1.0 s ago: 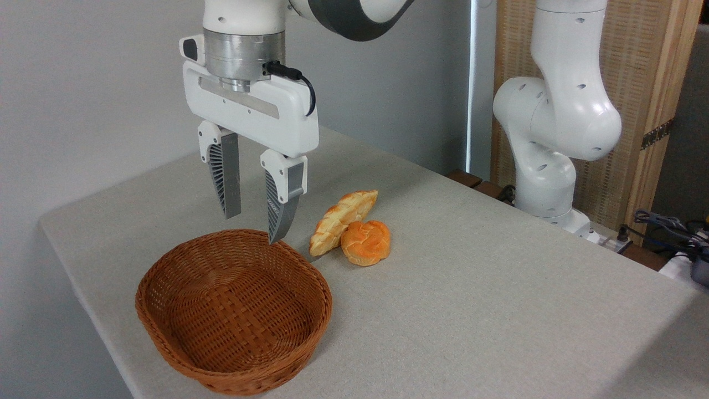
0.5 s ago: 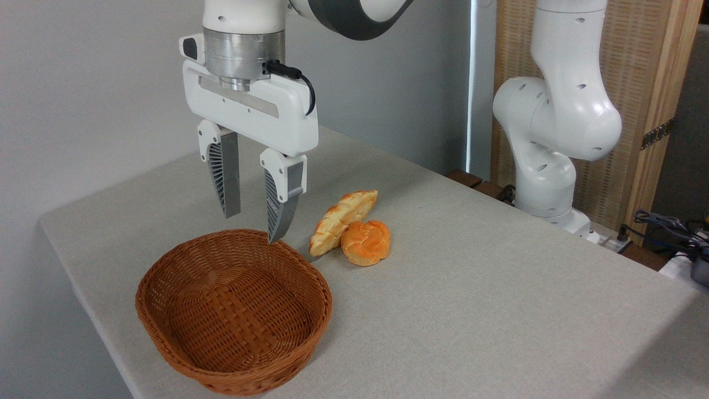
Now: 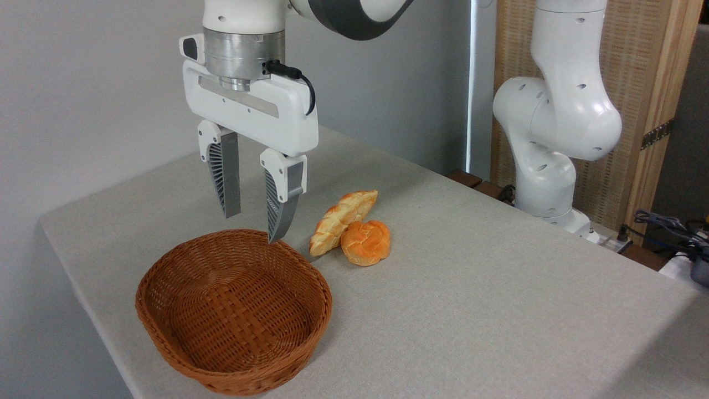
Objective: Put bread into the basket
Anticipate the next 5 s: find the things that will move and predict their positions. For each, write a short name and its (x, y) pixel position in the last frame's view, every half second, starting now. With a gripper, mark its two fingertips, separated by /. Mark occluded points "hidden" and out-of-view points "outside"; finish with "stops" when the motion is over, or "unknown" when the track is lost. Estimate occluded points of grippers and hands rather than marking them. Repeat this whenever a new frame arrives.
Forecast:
long golden bread roll: (342, 222) (342, 222) (342, 222) (342, 222) (342, 222) (342, 222) (342, 222) (342, 223) (328, 208) (283, 207) (238, 243)
robot gripper: (233, 216)/(273, 244) (233, 216)/(273, 244) (238, 215)/(278, 242) (284, 205)/(322, 229) (318, 206)/(350, 228) (328, 209)/(354, 229) (331, 210)/(349, 225) (333, 211)/(343, 220) (319, 197)/(327, 204) (276, 195)/(285, 202) (233, 229)/(242, 237)

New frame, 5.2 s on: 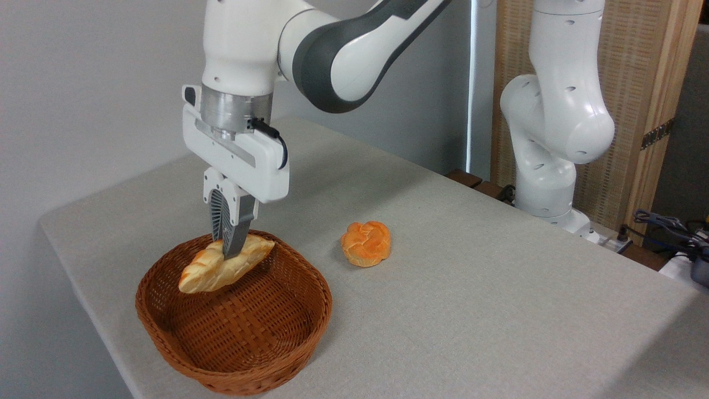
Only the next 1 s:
long golden bread roll: (225, 264) (215, 300) (209, 304)
robot gripper: (220, 249)/(229, 258) (211, 247)/(239, 274) (224, 212)/(256, 242)

